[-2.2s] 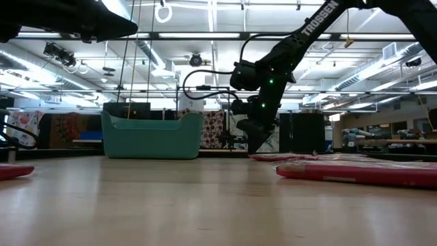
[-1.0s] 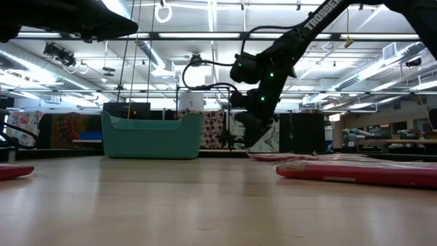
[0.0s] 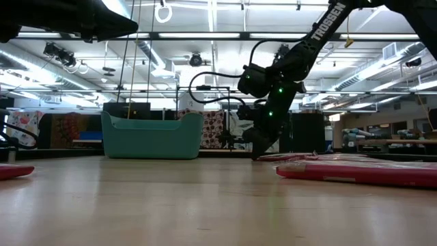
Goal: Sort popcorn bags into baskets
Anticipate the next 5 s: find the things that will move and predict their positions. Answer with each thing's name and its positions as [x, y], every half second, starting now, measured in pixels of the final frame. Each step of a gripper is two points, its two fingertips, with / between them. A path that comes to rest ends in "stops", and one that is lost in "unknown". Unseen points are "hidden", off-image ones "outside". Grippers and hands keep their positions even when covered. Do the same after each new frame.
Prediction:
red popcorn bag: [284, 157] [255, 138] [222, 109] [194, 85] [176, 92] [159, 100] [158, 123] [158, 128] hidden hidden hidden
robot's right gripper: [253, 162]/[256, 159] [239, 141]/[239, 141] [216, 69]/[216, 69] [193, 36]/[193, 36] [166, 36]/[166, 36] [162, 68]/[162, 68] [170, 100]/[171, 100] [178, 108]/[179, 108] [183, 90]/[185, 91] [210, 95]/[212, 96] [231, 113]/[234, 112]

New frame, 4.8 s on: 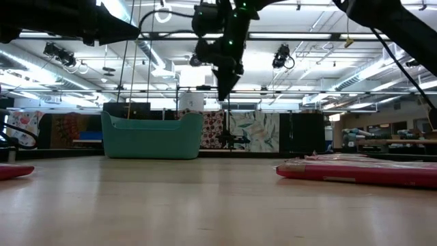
red popcorn bag: [339, 156] [339, 156] [339, 156] [339, 156] [339, 156] [337, 156] [295, 144] [243, 122] [210, 91] [186, 64] [158, 74]
robot's left gripper: [138, 34]/[141, 31] [138, 33]/[141, 30] [138, 31]/[141, 27] [138, 31]/[141, 28] [138, 31]/[141, 28] [138, 27]/[141, 24] stops
robot's right gripper: [221, 102]/[223, 101] [252, 125]/[255, 123] [296, 144]/[301, 142] [315, 147]/[320, 144] [310, 157]/[316, 155] [315, 160]/[316, 159] [272, 134]/[272, 134] [234, 87]/[234, 87] [216, 55]/[216, 55] [187, 19]/[188, 19] [158, 32]/[158, 32]

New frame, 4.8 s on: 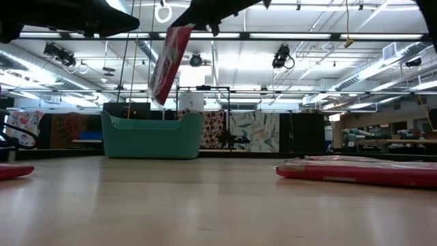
red popcorn bag: [169, 66] [140, 87] hidden hidden hidden hidden hidden hidden hidden hidden hidden
robot's left gripper: [138, 25]/[141, 22] [138, 26]/[141, 22] [138, 24]/[141, 20] [139, 22]/[141, 18] [137, 23]/[139, 18] [145, 23]/[145, 13] [166, 42]/[166, 32] [172, 46]/[171, 35] [171, 48]/[170, 38] [170, 49]/[170, 38] [169, 52]/[168, 41]
robot's right gripper: [172, 27]/[172, 27] [152, 55]/[152, 55] [192, 96]/[194, 98] [193, 72]/[194, 75] [201, 85]/[203, 87] [228, 83]/[230, 84] [283, 109]/[284, 110] [305, 131]/[302, 133] [323, 150]/[310, 151] [346, 148]/[332, 146] [350, 155]/[333, 150]

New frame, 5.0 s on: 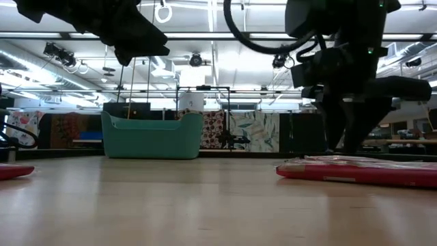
red popcorn bag: [354, 161] [363, 159] [359, 160] [311, 143] [251, 109] [186, 55] [163, 75] [153, 123] [152, 133] stops
robot's left gripper: [169, 52]/[168, 41] [169, 52]/[168, 41] [169, 52]/[168, 41] [154, 62]/[149, 52] [160, 59]/[157, 55] [165, 47]/[164, 38] [166, 46]/[165, 35] stops
robot's right gripper: [350, 155]/[333, 150] [354, 174]/[340, 167] [338, 164]/[337, 164] [285, 131]/[285, 131] [241, 87]/[241, 87] [193, 24]/[193, 24] [167, 40]/[167, 40] [166, 62]/[170, 64] [160, 54]/[164, 57] [175, 61]/[179, 62] [172, 59]/[176, 60]

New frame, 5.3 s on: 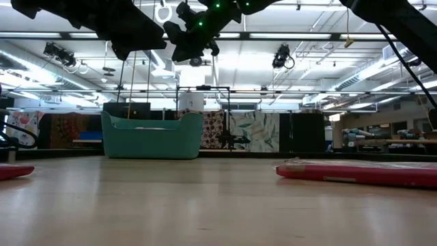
robot's left gripper: [166, 45]/[165, 34] [166, 45]/[165, 34] [166, 45]/[165, 34] [166, 44]/[165, 34] [166, 44]/[165, 33] [169, 38]/[168, 26] [169, 31]/[165, 17] outside outside outside outside
robot's right gripper: [172, 59]/[176, 60] [171, 59]/[175, 60] [167, 55]/[171, 55] [190, 47]/[194, 47] [249, 60]/[253, 59] [287, 84]/[288, 84] [317, 79]/[318, 80] [293, 72]/[293, 72] [231, 65]/[231, 66] [218, 57]/[219, 58] [216, 52]/[216, 53]

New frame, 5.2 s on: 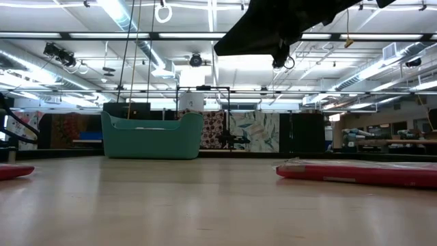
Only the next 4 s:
robot's left gripper: outside outside outside outside outside outside outside [62, 129]/[30, 131] [105, 120]/[84, 120]
robot's right gripper: [216, 52]/[216, 53] [217, 49]/[217, 50] [217, 48]/[217, 50] [217, 48]/[218, 50] [210, 54]/[211, 55] [329, 133]/[324, 134] outside outside [436, 166]/[436, 166]

